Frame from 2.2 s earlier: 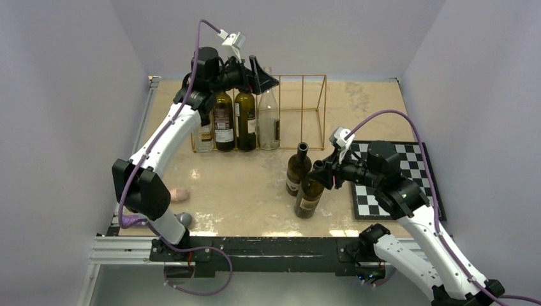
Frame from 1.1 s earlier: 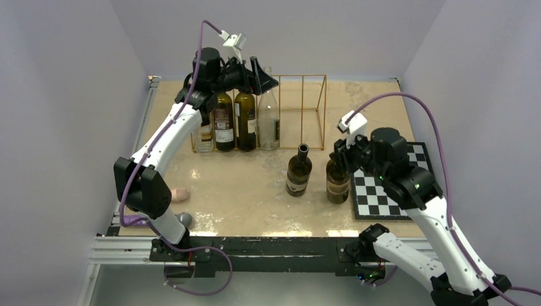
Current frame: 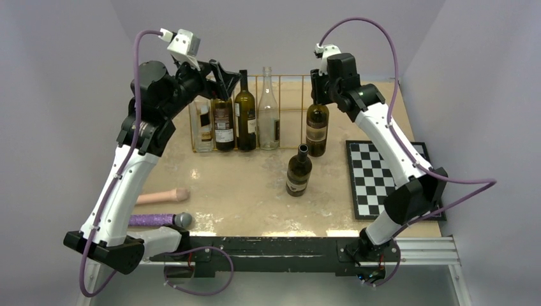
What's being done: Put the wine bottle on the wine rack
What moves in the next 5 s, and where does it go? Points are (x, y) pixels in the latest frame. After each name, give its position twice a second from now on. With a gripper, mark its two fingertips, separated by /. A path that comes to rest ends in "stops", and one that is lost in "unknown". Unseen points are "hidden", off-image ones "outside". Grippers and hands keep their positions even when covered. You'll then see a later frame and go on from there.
robot's left gripper: (214, 65)/(239, 74) (216, 72)/(240, 81) (217, 75)/(241, 84) (219, 77)/(243, 86) (231, 82)/(251, 95) (247, 94)/(261, 110) (285, 135)/(292, 155) (300, 143)/(305, 161) (309, 142)/(314, 156) (311, 151)/(314, 159) (305, 140)/(309, 147)
robot's right gripper: (314, 94)/(322, 92) (313, 91)/(320, 90) (311, 88)/(318, 86) (307, 84)/(315, 83) (305, 88)/(317, 86) (304, 86)/(327, 82) (309, 90)/(332, 84) (315, 104)/(336, 104) (317, 106)/(337, 108) stops

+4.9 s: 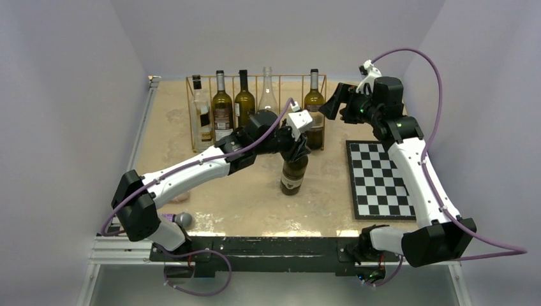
dark wine bottle with white label: (294, 170) (295, 152) (292, 137) (293, 134) (294, 130) (293, 121) (292, 121) (292, 120) (292, 116) stops
robot's left gripper: (306, 143)/(310, 150) (304, 118)/(310, 124) (298, 102)/(306, 106) (295, 97)/(302, 100) (299, 95)/(306, 98) (297, 83)/(304, 85) (296, 89)/(303, 91) (296, 87)/(303, 89) (291, 84)/(301, 87) (283, 81)/(304, 87) (262, 68)/(288, 74)
robot's right gripper: (320, 109)/(340, 111) (324, 108)/(343, 110) (327, 117)/(346, 119) (331, 128)/(351, 129) (331, 137)/(352, 138) (331, 138)/(351, 138) (331, 138)/(351, 138) (331, 138)/(351, 139) (332, 139)/(354, 139) (332, 138)/(355, 139) (348, 124)/(375, 128)

